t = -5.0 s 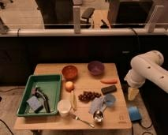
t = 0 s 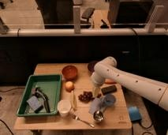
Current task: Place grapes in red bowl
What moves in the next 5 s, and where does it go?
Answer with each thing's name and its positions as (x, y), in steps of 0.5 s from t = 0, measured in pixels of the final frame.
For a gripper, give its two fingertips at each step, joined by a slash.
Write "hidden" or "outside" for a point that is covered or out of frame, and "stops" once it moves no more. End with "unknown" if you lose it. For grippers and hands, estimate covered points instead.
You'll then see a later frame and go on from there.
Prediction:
bunch of dark red grapes: (89, 97) (89, 96) (89, 95) (89, 94) (89, 93) (89, 92) (89, 91) (89, 90) (91, 89) (94, 89) (97, 89)
robot's right gripper: (93, 95)/(89, 79) (92, 97)/(88, 81) (90, 98)/(86, 83) (89, 99)/(85, 84) (88, 98)/(85, 86) (87, 93)/(86, 89) (87, 88)/(87, 87) (87, 86)/(87, 85) (89, 84)/(89, 83) (93, 84)/(93, 83) (98, 84)/(97, 83)

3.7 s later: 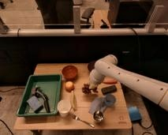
bunch of dark red grapes: (89, 89) (92, 89) (95, 89) (98, 89) (100, 91) (102, 92) (103, 93) (104, 95) (103, 91) (102, 87) (100, 84)
robot's right gripper: (89, 85)/(88, 84) (92, 84)/(91, 83) (95, 84)/(94, 83) (99, 84)/(99, 83) (103, 86)/(102, 85) (104, 87)/(103, 86) (104, 89)/(104, 88) (106, 91)/(105, 89) (106, 90)/(106, 88) (104, 83)/(103, 82) (101, 79)/(100, 78)

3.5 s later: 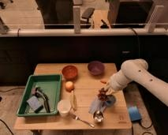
bunch of dark red grapes: (104, 95) (103, 91) (102, 87) (100, 84) (97, 81) (94, 79) (93, 78) (95, 78) (97, 79) (99, 79) (101, 79)
robot's right gripper: (106, 91)/(105, 89) (106, 90)/(106, 88) (104, 83)/(103, 82) (101, 79)/(100, 78) (98, 76)/(97, 75) (95, 74)/(94, 73) (91, 72)/(90, 71) (89, 71)/(88, 70) (87, 70)/(86, 69) (93, 69)/(92, 68) (100, 70)/(99, 70)

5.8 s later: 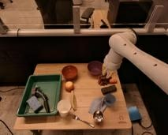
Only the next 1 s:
bunch of dark red grapes: (104, 80) (105, 82) (95, 74)
robot's right gripper: (105, 75)/(104, 74) (105, 77)/(104, 76) (96, 69)/(95, 68)

